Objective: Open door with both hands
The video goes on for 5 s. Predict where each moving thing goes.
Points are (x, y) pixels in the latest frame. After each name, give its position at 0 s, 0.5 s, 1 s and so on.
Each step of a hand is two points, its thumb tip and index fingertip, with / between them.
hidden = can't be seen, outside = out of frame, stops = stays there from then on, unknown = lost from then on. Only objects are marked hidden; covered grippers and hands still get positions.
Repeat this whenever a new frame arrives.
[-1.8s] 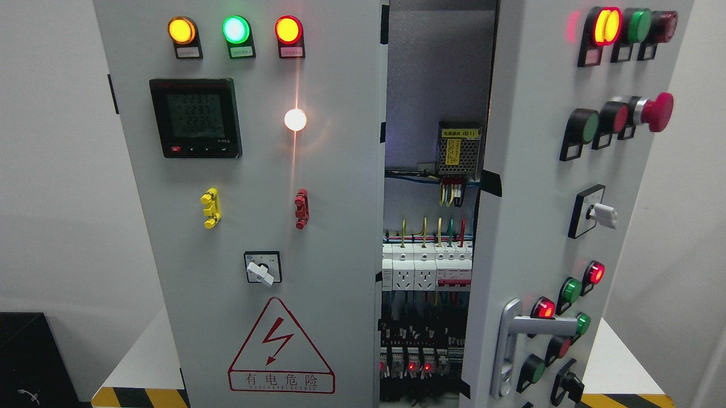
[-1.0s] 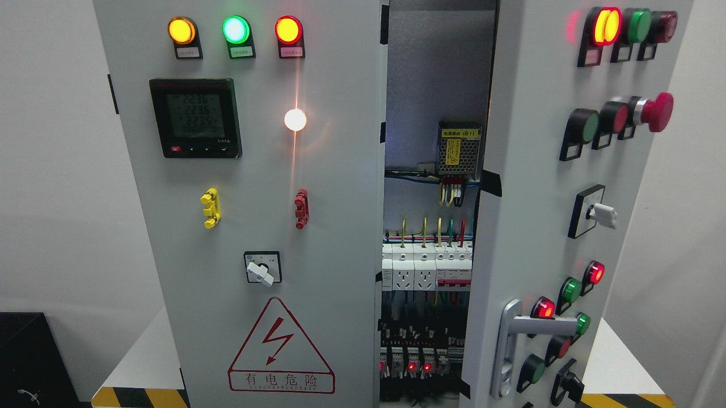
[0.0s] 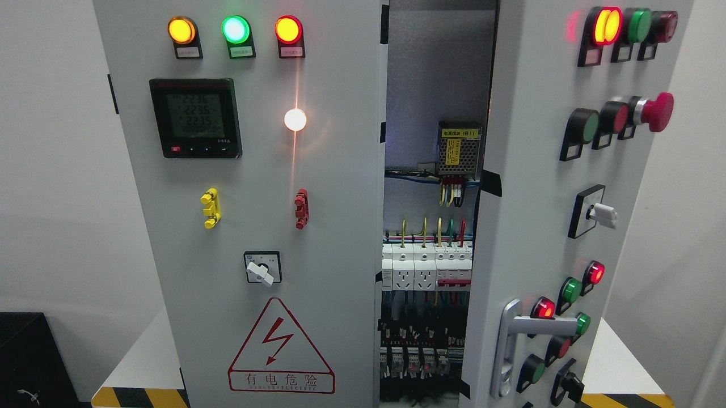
left hand: outside outside outside outside (245, 406)/(326, 380) (256, 349)/(350, 328) (281, 263)/(379, 264) (318, 188)/(416, 211) (368, 151)/(461, 188) (406, 139)/(492, 186) (428, 134)/(514, 186)

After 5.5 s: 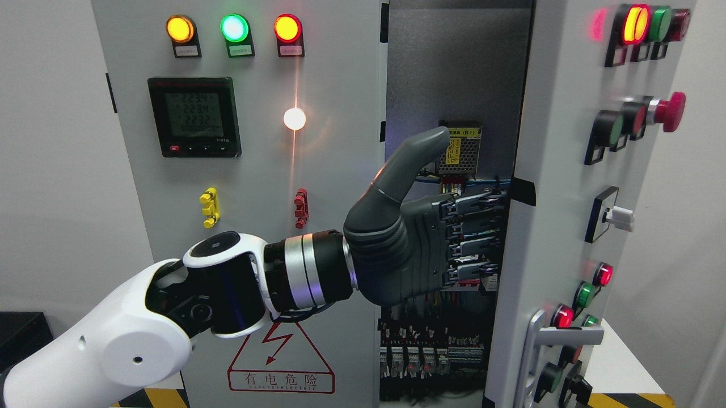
grey cabinet door with handle and push buttons: (582, 197) (611, 200) (637, 207) (661, 219) (664, 222) (667, 225) stops
left hand: (447, 133)/(534, 189) (488, 141)/(576, 204) (539, 151)/(632, 220) (596, 162)/(699, 238) (668, 180)/(714, 259) (725, 199)/(725, 280) (725, 219)/(725, 292) (725, 219)/(725, 289) (725, 213)/(725, 283) (725, 211)/(725, 281) (713, 205)/(725, 277)

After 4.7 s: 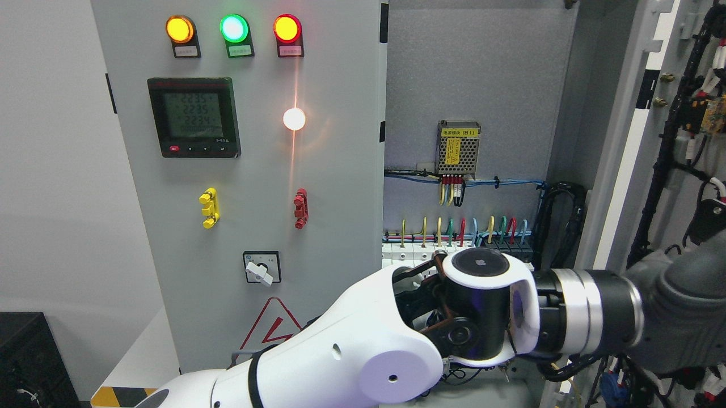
left hand: (725, 210)/(725, 279) (704, 202)/(725, 277) (521, 245)/(598, 308) outside outside outside outside outside outside outside outside

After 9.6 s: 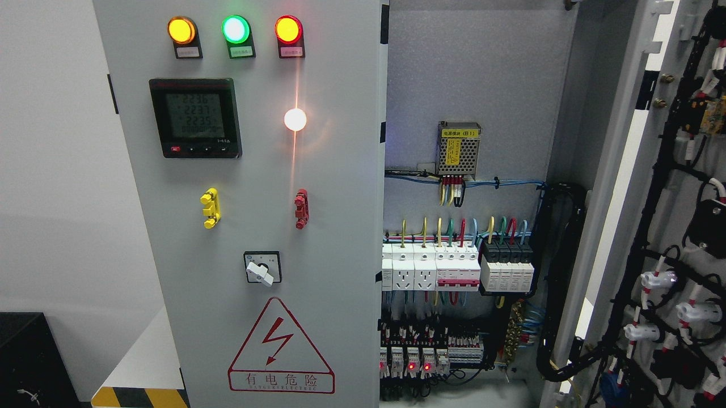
right hand: outside outside (473, 384)/(441, 323) (457, 330)/(427, 282) (447, 287)/(418, 251) (439, 254)/(412, 224) (437, 238)/(410, 214) (434, 223)/(408, 203) (436, 216)/(408, 199) (438, 217)/(406, 201) (437, 216)/(401, 203)

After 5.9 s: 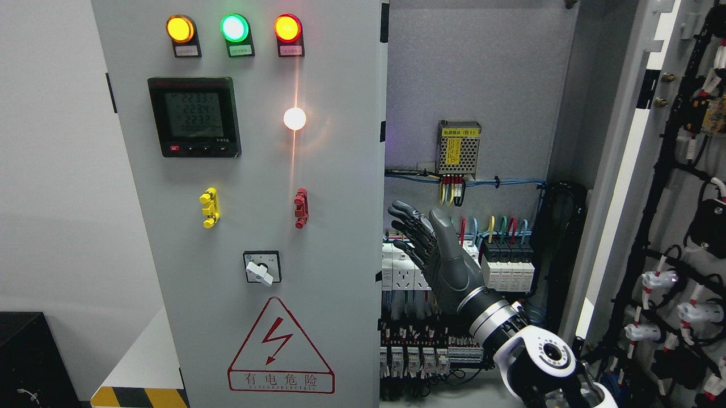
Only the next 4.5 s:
right hand: (436, 211)/(394, 203) (436, 206)/(390, 199) (440, 204)/(392, 200) (442, 202)/(392, 200) (438, 202)/(383, 200) (435, 205)/(377, 202) (432, 205)/(373, 204) (433, 203)/(371, 201) (428, 219)/(368, 215) (423, 223)/(365, 222)

